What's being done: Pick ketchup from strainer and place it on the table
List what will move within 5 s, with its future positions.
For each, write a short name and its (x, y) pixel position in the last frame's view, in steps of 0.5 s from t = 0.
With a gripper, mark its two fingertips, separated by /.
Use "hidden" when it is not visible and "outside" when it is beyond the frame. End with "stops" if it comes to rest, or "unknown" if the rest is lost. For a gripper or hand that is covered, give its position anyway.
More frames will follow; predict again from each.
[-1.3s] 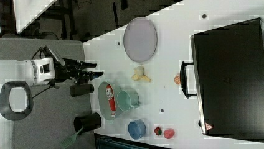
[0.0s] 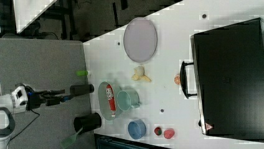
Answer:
red ketchup bottle: (111, 100) (111, 100) (111, 100) (111, 100) (110, 99) (109, 99) (100, 100) (89, 101) (91, 93) (100, 81) (120, 75)
black robot gripper: (65, 91)/(73, 97) (70, 108)/(78, 108) (86, 106)/(92, 105) (102, 103)/(106, 102) (107, 101)/(111, 100) (110, 98)/(112, 97) (100, 99)/(103, 98) (88, 101)/(92, 100) (91, 94)/(95, 93) (101, 81)/(105, 80) (121, 75)/(125, 74)

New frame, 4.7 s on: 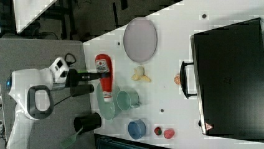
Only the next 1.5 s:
red ketchup bottle: (104, 76) (129, 79) (146, 86) (155, 88)
black robot gripper: (105, 76)/(110, 75) (130, 80)/(134, 79) (146, 87)/(151, 86) (151, 87)/(156, 87)

